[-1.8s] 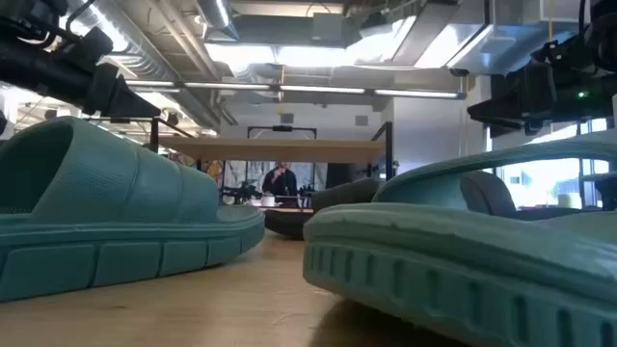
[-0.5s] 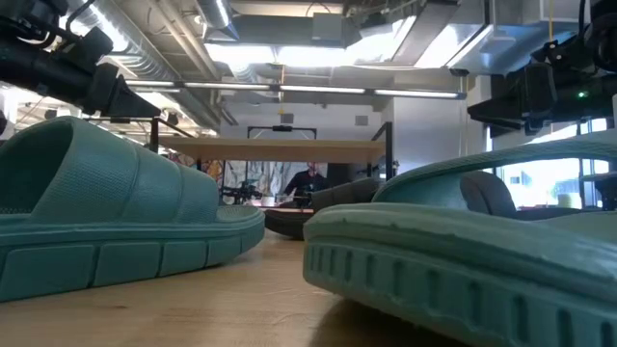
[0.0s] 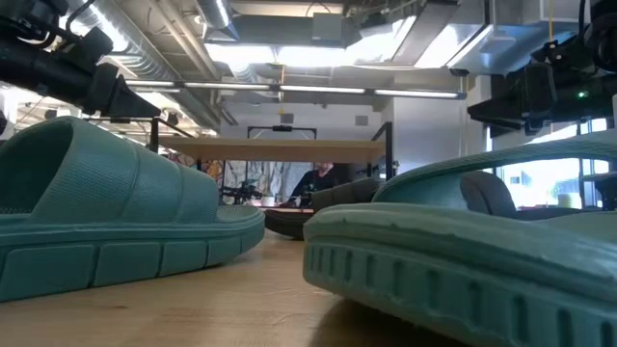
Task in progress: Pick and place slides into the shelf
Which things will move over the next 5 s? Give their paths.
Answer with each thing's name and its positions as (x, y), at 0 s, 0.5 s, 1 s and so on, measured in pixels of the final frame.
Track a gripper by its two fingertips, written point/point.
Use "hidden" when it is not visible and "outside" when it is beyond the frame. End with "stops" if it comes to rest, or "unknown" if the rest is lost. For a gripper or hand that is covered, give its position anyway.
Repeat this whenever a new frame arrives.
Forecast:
robot's right gripper: (468, 112)/(470, 117) (468, 112)/(470, 117) (468, 112)/(470, 117) (468, 112)/(470, 117) (468, 112)/(470, 117) (468, 112)/(470, 116) (468, 112)/(470, 117) (468, 112)/(470, 117) (468, 112)/(470, 116) (468, 111)/(470, 115) (477, 55)/(474, 61)

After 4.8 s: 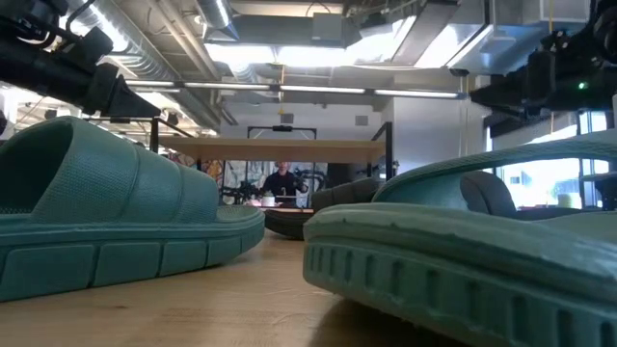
robot's right gripper: (469, 91)/(471, 97) (467, 35)/(464, 43) (414, 47)/(414, 57) (394, 73)/(389, 85) (389, 123)/(381, 133) (398, 167)/(389, 175) (414, 204)/(406, 209) (424, 222)/(416, 227) (438, 219)/(430, 227) (441, 228)/(435, 234) (437, 229)/(435, 231)

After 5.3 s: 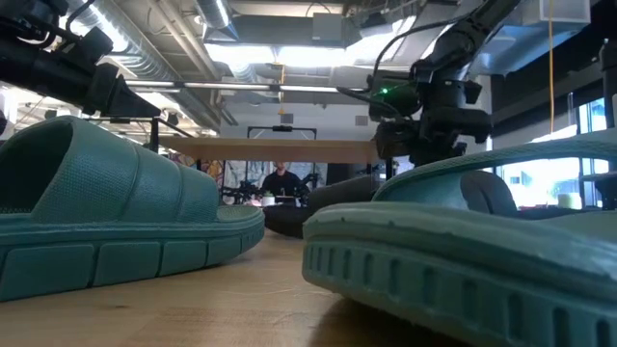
black slide sandal: (353, 207) (337, 179) (334, 165) (328, 122) (330, 100) (338, 92) (345, 93) (345, 115) (352, 119) (355, 125) (354, 129)
robot's right gripper: (428, 219)/(427, 221) (409, 179)/(409, 181) (397, 169)/(397, 171) (401, 149)/(400, 151) (361, 72)/(362, 75) (354, 74)/(356, 76) (368, 97)/(370, 99) (366, 119)/(369, 120) (379, 124)/(381, 125) (376, 123)/(383, 126) (359, 114)/(367, 118)

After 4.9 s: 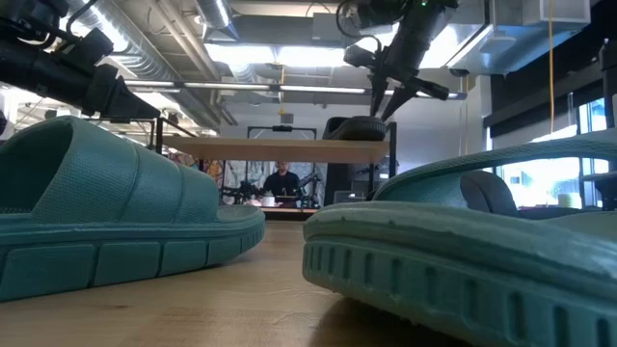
black slide sandal: (476, 213) (476, 213) (476, 213) (476, 213) (476, 213) (476, 213) (476, 213) (476, 213) (476, 213) (469, 213) (449, 214)
robot's right gripper: (370, 120)/(378, 123) (322, 63)/(328, 69) outside (339, 13)/(334, 24) (381, 126)/(376, 128) (389, 142)/(381, 143) (387, 138)/(377, 145) (386, 138)/(374, 143) (432, 168)/(398, 159) (431, 183)/(395, 172) (399, 217)/(370, 202)

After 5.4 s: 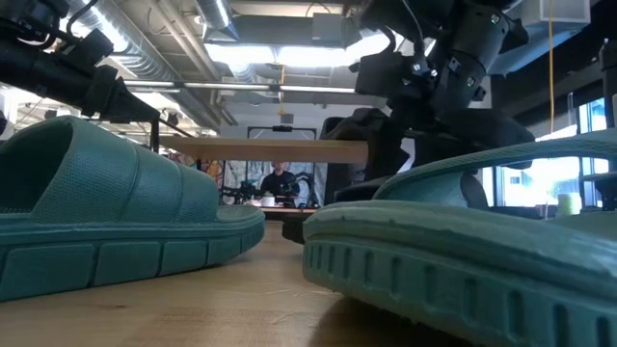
black slide sandal: (427, 214) (418, 214) (412, 213) (395, 211) (379, 209) (312, 127) (289, 35) (294, 49) (283, 93) (293, 102) (303, 112)
robot's right gripper: (392, 218)/(364, 203) (385, 215)/(370, 207) (378, 212)/(377, 211) (377, 211)/(377, 211) (368, 201)/(368, 201) (326, 112)/(326, 112) (309, 28)/(309, 28) (315, 53)/(315, 53) (304, 92)/(304, 92) (320, 106)/(320, 106) (327, 109)/(328, 109)

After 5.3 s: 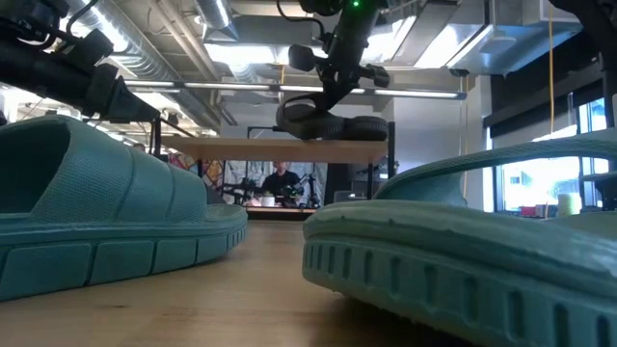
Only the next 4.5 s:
robot's right gripper: (326, 109)/(329, 109) (326, 108)/(329, 109) (326, 109)/(330, 109) (321, 108)/(332, 110) (322, 112)/(333, 113) (338, 102)/(348, 102) (353, 106)/(363, 106) (345, 105)/(355, 106) (333, 112)/(344, 114) (326, 108)/(337, 110)

